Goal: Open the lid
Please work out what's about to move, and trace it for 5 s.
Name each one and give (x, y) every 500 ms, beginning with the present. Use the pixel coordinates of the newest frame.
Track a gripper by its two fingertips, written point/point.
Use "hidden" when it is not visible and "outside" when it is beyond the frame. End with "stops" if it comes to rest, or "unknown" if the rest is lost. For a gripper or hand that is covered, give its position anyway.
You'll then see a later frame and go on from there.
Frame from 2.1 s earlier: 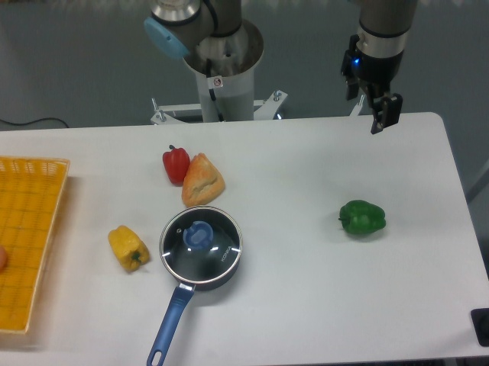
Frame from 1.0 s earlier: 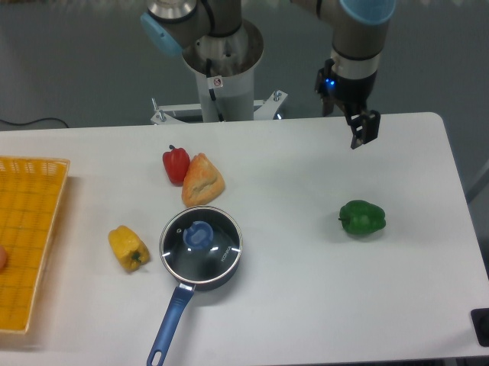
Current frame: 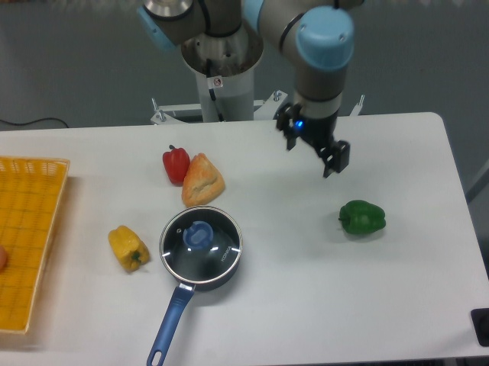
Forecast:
gripper: (326, 174)/(292, 149) (307, 193)/(267, 175) (288, 197)/(244, 191) (269, 199)/(226, 207) (247, 211)/(204, 225) (223, 224)/(182, 240) (221, 229)/(180, 244) stops

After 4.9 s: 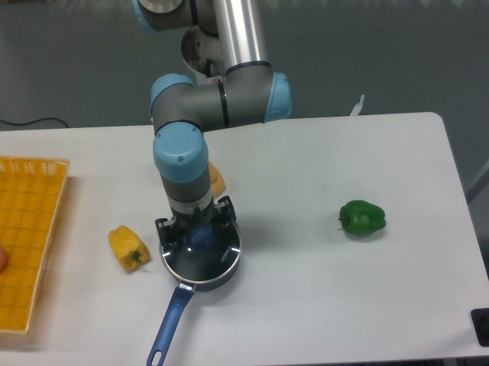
glass lid with blue knob: (201, 245) (201, 245) (201, 245) (202, 244) (203, 243) (204, 238) (218, 226) (245, 227) (274, 237) (300, 239) (313, 240)
gripper: (219, 231)/(180, 245) (220, 232)/(182, 246) (217, 234)/(184, 245) (216, 235)/(186, 245) (217, 234)/(186, 243) (218, 230)/(186, 238) (228, 217)/(195, 219) (261, 218)/(228, 213) (288, 236)/(257, 228) (314, 237)/(283, 227) (326, 239)/(296, 228)

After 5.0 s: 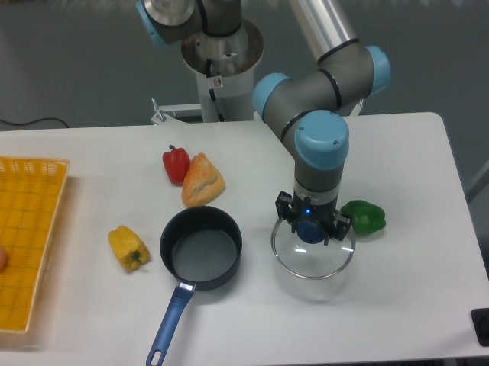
glass lid with blue knob: (313, 240) (319, 243) (319, 244) (310, 252) stops
gripper: (326, 239)/(296, 228) (333, 244)/(303, 233) (334, 245)/(304, 234) (333, 245)/(303, 234) (335, 249)/(304, 238) (336, 249)/(304, 238) (349, 247)/(306, 232) (377, 241)/(331, 226) (408, 204)/(367, 183) (396, 203)/(364, 175) (373, 215)/(342, 187)

